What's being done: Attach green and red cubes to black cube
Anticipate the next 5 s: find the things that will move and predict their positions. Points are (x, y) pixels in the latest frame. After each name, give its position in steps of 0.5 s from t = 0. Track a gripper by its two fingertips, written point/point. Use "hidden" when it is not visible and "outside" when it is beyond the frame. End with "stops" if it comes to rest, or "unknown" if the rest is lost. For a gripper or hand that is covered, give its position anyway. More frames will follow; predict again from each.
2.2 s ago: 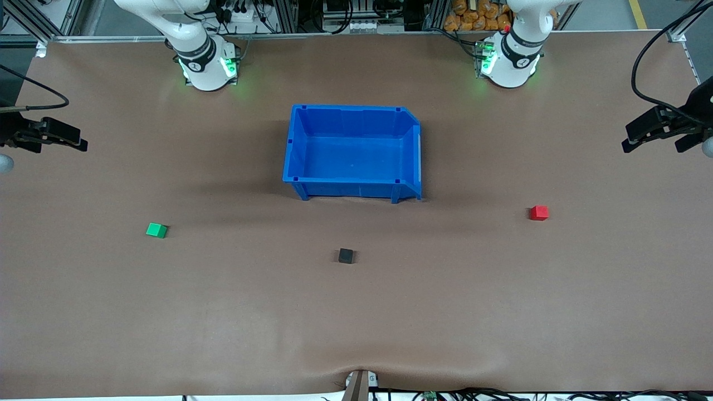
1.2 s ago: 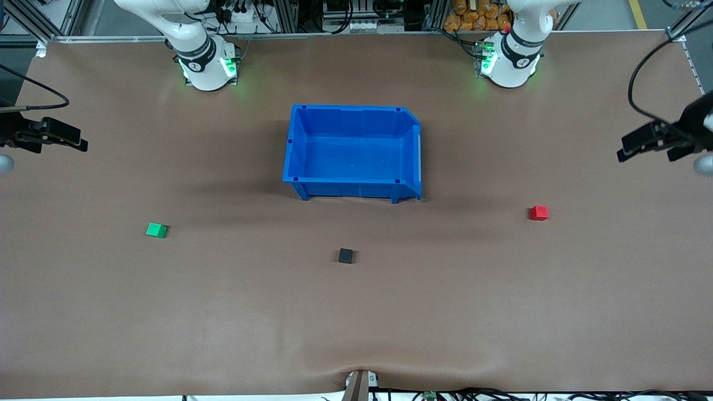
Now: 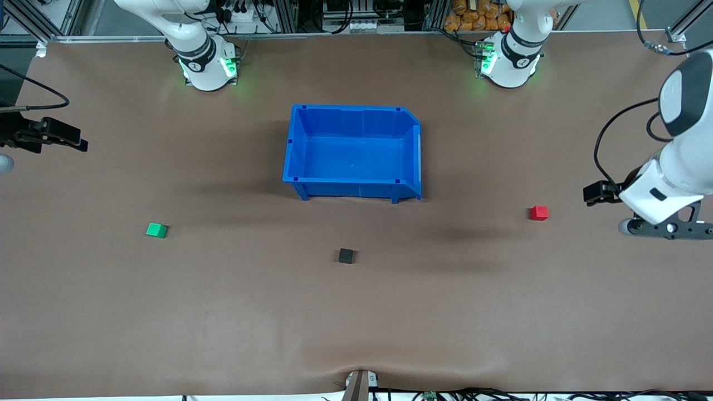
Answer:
robot's left gripper: (592, 205)/(640, 206) (588, 220)/(633, 222) (556, 245)/(594, 248) (553, 251)/(586, 249) (539, 245)/(570, 243) (527, 233)/(556, 233) (526, 228)/(551, 228) (528, 226)/(548, 226) (531, 222)/(549, 222) (535, 221)/(547, 221) (529, 231)/(541, 230)
robot's right gripper: (43, 149)/(86, 148) (43, 149)/(86, 148) (43, 149)/(86, 148) (53, 155)/(94, 153) (70, 184)/(109, 182) (92, 213)/(126, 214) (118, 228)/(148, 229) (130, 228)/(159, 229) (139, 229)/(166, 233) (143, 228)/(169, 233) (156, 224)/(167, 226)

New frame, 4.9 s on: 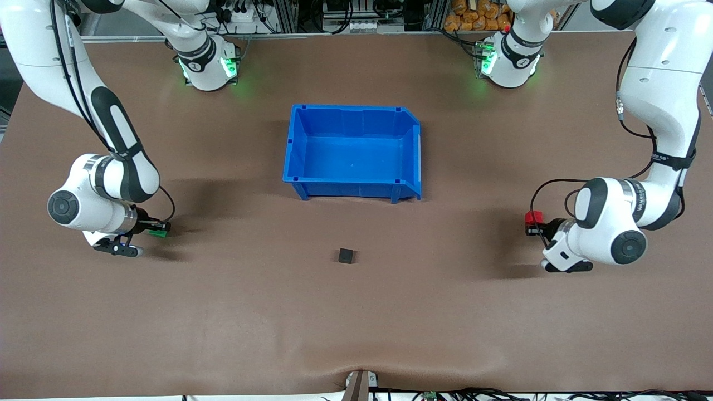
green cube: (157, 231) (151, 238) (146, 253) (159, 263) (181, 269) (198, 271) (199, 272) (199, 272) (201, 271) (218, 267) (259, 258)
red cube: (535, 218) (533, 233) (502, 247) (454, 262) (419, 273) (399, 273) (383, 266) (371, 262) (359, 260) (355, 260) (353, 262)
robot's left gripper: (530, 228)/(542, 228) (531, 241)/(542, 240) (509, 261)/(519, 255) (465, 274)/(468, 261) (421, 281)/(420, 267) (406, 279)/(403, 267) (393, 272)/(392, 260) (377, 268)/(376, 257) (367, 268)/(366, 256) (367, 269)/(366, 254) (375, 282)/(373, 252)
robot's right gripper: (155, 225)/(166, 227) (149, 233)/(160, 230) (138, 255)/(149, 246) (152, 267)/(160, 255) (171, 277)/(176, 264) (193, 278)/(196, 265) (191, 279)/(195, 266) (191, 279)/(195, 266) (193, 279)/(196, 266) (206, 277)/(209, 263) (250, 266)/(255, 253)

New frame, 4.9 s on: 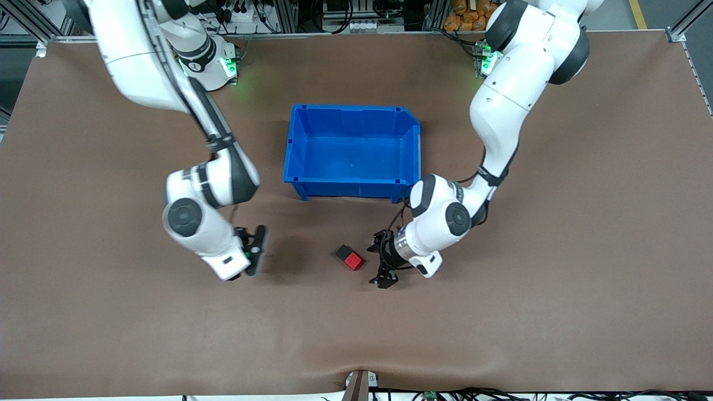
green cube: (254, 260) (285, 250) (303, 245) (322, 243) (334, 243) (336, 243) hidden hidden (336, 243) stops
robot's left gripper: (372, 280)/(370, 251) (389, 287)/(386, 256) (399, 290)/(397, 258) (422, 290)/(424, 257) (479, 280)/(494, 249) (556, 249)/(584, 225) (624, 216)/(668, 208) (587, 187)/(630, 183) (600, 181)/(647, 177) (593, 161)/(642, 158) (608, 153)/(654, 147)
robot's right gripper: (242, 269)/(246, 256) (272, 255)/(279, 244) (288, 245)/(297, 236) (306, 241)/(316, 233) (319, 241)/(329, 233) (326, 242)/(336, 236) (329, 244)/(339, 238) (324, 247)/(348, 232) (301, 245)/(329, 230) (229, 256)/(264, 244) (116, 235)/(156, 233)

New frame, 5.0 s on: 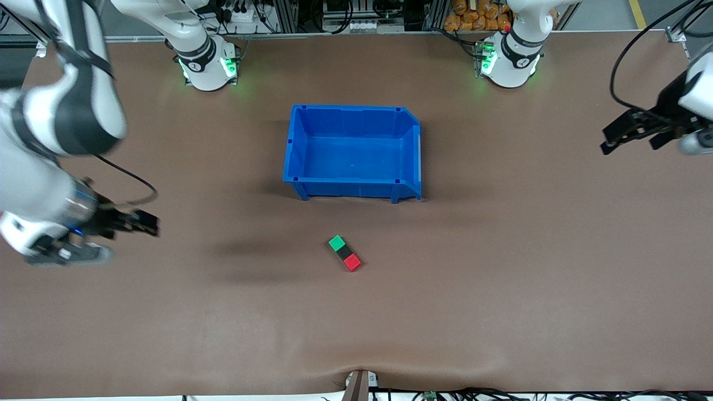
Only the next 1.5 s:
robot's left gripper: (608, 153)/(654, 147) (642, 143)/(691, 136) (648, 138)/(697, 133) (638, 143)/(687, 138)
robot's right gripper: (116, 235)/(156, 233) (31, 170)/(76, 168) (26, 142)/(71, 142) (30, 143)/(75, 144)

